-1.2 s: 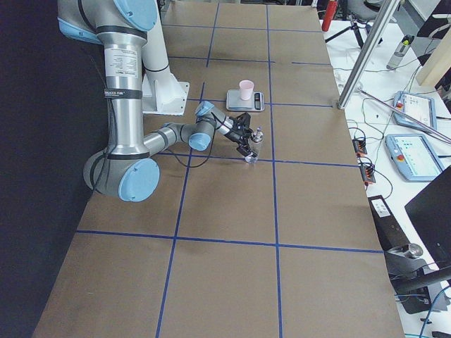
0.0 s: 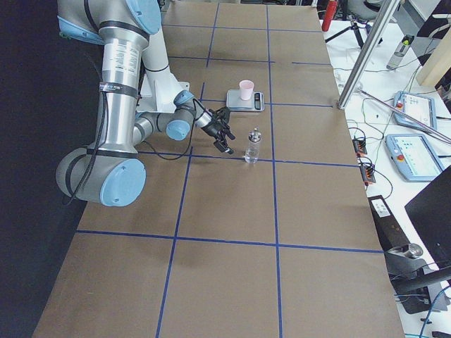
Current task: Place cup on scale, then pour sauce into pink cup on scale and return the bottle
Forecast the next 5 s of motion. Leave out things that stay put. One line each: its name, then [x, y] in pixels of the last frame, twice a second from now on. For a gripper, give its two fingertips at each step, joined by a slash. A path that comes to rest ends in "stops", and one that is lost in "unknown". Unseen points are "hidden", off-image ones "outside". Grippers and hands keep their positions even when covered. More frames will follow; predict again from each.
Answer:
robot's right gripper: [234, 140]/[233, 153] [221, 130]/[218, 142] [221, 122]/[220, 134] [238, 129]/[240, 144] [247, 158]/[255, 177] [245, 185]/[253, 207] [243, 211]/[248, 235] [247, 212]/[251, 237] [247, 212]/[250, 236] [249, 211]/[249, 236] [252, 209]/[250, 234]

